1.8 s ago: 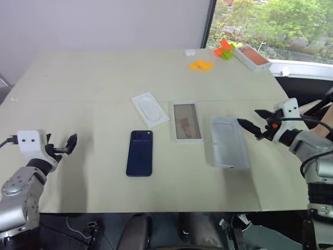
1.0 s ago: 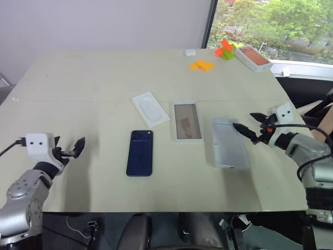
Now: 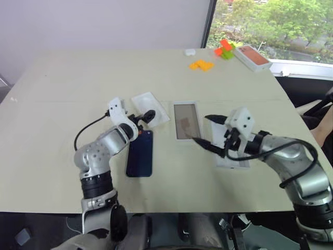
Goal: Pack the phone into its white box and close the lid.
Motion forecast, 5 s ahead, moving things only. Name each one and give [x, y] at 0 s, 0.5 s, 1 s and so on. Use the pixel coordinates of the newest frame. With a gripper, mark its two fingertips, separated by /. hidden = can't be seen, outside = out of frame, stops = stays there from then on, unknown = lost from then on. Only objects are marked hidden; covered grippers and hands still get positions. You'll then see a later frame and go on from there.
white molded insert tray: [151, 110] [153, 110] [155, 108] [155, 103] [182, 109] [198, 113] [195, 113] [194, 117] [193, 119] [193, 120] [190, 120]
left gripper: [142, 119]/[155, 111] [146, 117]/[159, 110] [150, 115]/[159, 110] [152, 114]/[154, 111] [174, 122]/[176, 120] [188, 126]/[190, 124] [186, 125]/[188, 123] [185, 127]/[186, 125] [183, 129]/[189, 124] [179, 126]/[191, 117] [133, 115]/[149, 115]
right gripper: [192, 138]/[204, 117] [183, 144]/[195, 122] [178, 148]/[189, 124] [177, 149]/[188, 125] [194, 152]/[203, 128] [207, 153]/[217, 129] [211, 148]/[223, 127] [214, 146]/[227, 126] [215, 146]/[227, 126] [214, 146]/[227, 126] [201, 133]/[206, 125]

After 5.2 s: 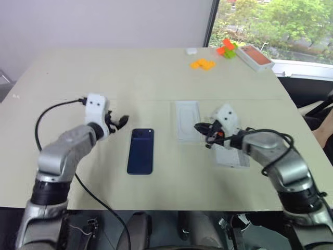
white molded insert tray: [188, 120] [188, 120] [187, 120] [187, 120] [187, 120] [187, 120] [187, 120] [191, 123] [189, 131] [187, 136] [187, 136]
white box base: [189, 121] [189, 121] [187, 121] [187, 121] [187, 121] [187, 121] [187, 121] [191, 124] [189, 132] [187, 137] [187, 137]
left gripper: [112, 111]/[129, 116] [126, 129]/[140, 139] [133, 136]/[146, 149] [134, 136]/[148, 149] [113, 136]/[128, 146] [105, 141]/[122, 148] [113, 144]/[130, 154] [113, 144]/[130, 154] [113, 143]/[130, 152] [112, 143]/[130, 152] [97, 144]/[114, 149]
right gripper: [194, 127]/[195, 125] [185, 129]/[186, 128] [185, 130]/[186, 129] [204, 130]/[206, 128] [194, 139]/[196, 133] [178, 157]/[184, 135] [188, 150]/[192, 137] [190, 146]/[191, 142] [190, 154]/[191, 152] [192, 165]/[192, 162] [164, 150]/[165, 148]

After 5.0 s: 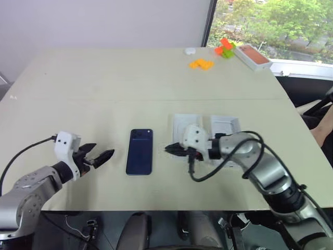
dark blue phone: [139, 152] [139, 152] [141, 152] [141, 152] [141, 152] [141, 151] [141, 151] [161, 142] [180, 134] [188, 133] [190, 134]
left gripper: [97, 144]/[114, 149] [120, 155]/[126, 151] [125, 154]/[133, 149] [131, 155]/[142, 149] [135, 157]/[146, 150] [137, 158]/[143, 153] [138, 159]/[142, 156] [157, 150]/[160, 147] [176, 141]/[178, 139] [185, 139]/[187, 136] [186, 140]/[189, 137]
right gripper: [164, 150]/[165, 148] [158, 147]/[158, 145] [154, 152]/[154, 150] [153, 152]/[153, 151] [154, 152]/[154, 151] [154, 152]/[154, 150] [156, 149]/[156, 147] [173, 147]/[173, 145] [190, 144]/[190, 143] [205, 147]/[206, 145] [208, 148]/[209, 146]

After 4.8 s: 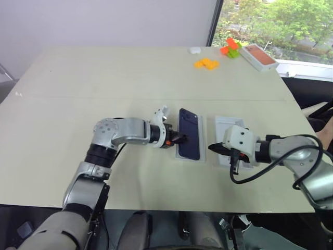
left gripper: [186, 140]/[188, 137] [187, 140]/[190, 137] [184, 137]/[191, 133] [176, 130]/[185, 125] [163, 133]/[169, 129] [155, 135]/[157, 133] [150, 136]/[152, 135] [146, 138]/[147, 137] [146, 139]/[147, 140] [147, 139]/[148, 140] [148, 141]/[149, 142]
right gripper: [208, 148]/[209, 146] [208, 147]/[209, 146] [208, 147]/[209, 146] [208, 147]/[208, 145] [206, 146]/[207, 144] [201, 142]/[201, 141] [185, 139]/[186, 138] [170, 136]/[170, 135] [173, 136]/[173, 134] [173, 136]/[173, 134] [200, 133]/[201, 131]

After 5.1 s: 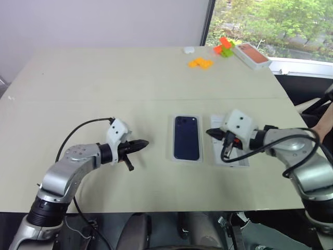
white box base: [187, 138] [187, 138] [187, 138] [187, 138] [187, 138] [189, 142] [190, 148] [193, 155] [196, 158] stops
dark blue phone: [187, 137] [187, 137] [187, 137] [187, 137] [187, 137] [188, 142] [190, 148] [192, 155] [196, 158] stops
left gripper: [148, 142]/[149, 143] [147, 142]/[148, 143] [139, 139]/[140, 140] [137, 141]/[139, 142] [138, 142]/[139, 143] [139, 142]/[140, 143] [139, 142]/[140, 143] [139, 142]/[140, 143] [139, 142]/[140, 143] [139, 142]/[140, 143] [143, 141]/[144, 142]
right gripper: [206, 132]/[207, 131] [203, 134]/[203, 133] [200, 152]/[200, 144] [194, 169]/[197, 148] [196, 174]/[198, 153] [199, 176]/[200, 161] [201, 178]/[202, 169] [205, 183]/[205, 180] [211, 186]/[210, 183] [210, 176]/[208, 158] [209, 134]/[219, 128]

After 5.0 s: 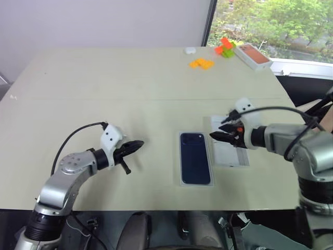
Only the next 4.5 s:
white box lid: [229, 141] [229, 141] [229, 141] [229, 141] [229, 141] [229, 141] [229, 141] [229, 141] [231, 142] [235, 131]
left gripper: [143, 141]/[144, 142] [154, 139]/[155, 140] [157, 140]/[158, 141] [157, 141]/[158, 142] [157, 141]/[158, 142] [158, 145]/[159, 146] [158, 146]/[159, 147] [158, 146]/[159, 147] [158, 146]/[159, 147] [153, 142]/[155, 143]
right gripper: [209, 134]/[219, 128] [214, 130]/[217, 131] [206, 138]/[210, 140] [209, 137]/[214, 139] [209, 140]/[212, 142] [209, 143]/[212, 145] [208, 140]/[213, 142] [210, 139]/[214, 142] [211, 144]/[214, 146] [218, 133]/[220, 134]

